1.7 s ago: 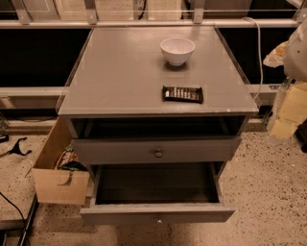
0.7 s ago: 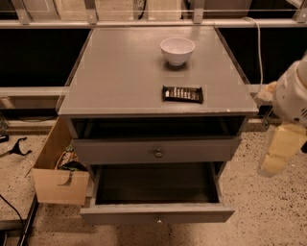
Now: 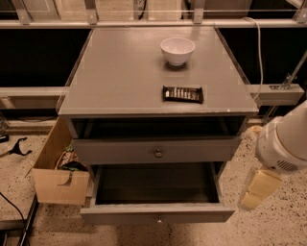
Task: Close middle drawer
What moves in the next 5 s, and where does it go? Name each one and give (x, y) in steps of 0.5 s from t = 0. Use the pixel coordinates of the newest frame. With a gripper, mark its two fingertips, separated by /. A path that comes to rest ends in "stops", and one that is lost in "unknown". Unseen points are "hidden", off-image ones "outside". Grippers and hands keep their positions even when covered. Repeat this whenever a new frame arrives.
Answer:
robot gripper: (246, 132)/(245, 208) (239, 142)/(236, 216) (235, 151)/(231, 224) (228, 168)/(224, 231) (212, 204)/(210, 235) (201, 229)/(200, 238) (196, 231)/(196, 239) (192, 233)/(192, 240) (190, 233)/(190, 238) (189, 232)/(189, 236) (189, 230)/(189, 234)

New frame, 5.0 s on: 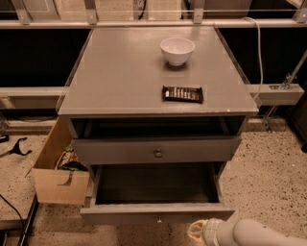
grey drawer with round knob: (157, 194) (157, 194) (157, 194) (157, 191) (157, 182) (157, 181) (157, 179) (157, 177) (157, 175) stops
robot gripper: (189, 230)/(189, 234) (185, 224)/(185, 229) (182, 221)/(182, 224) (179, 215)/(179, 218) (171, 203)/(171, 206) (171, 200)/(170, 203) (170, 195)/(170, 198) (168, 189)/(168, 192) (169, 188)/(169, 191) (173, 191)/(173, 195) (179, 198)/(179, 201)

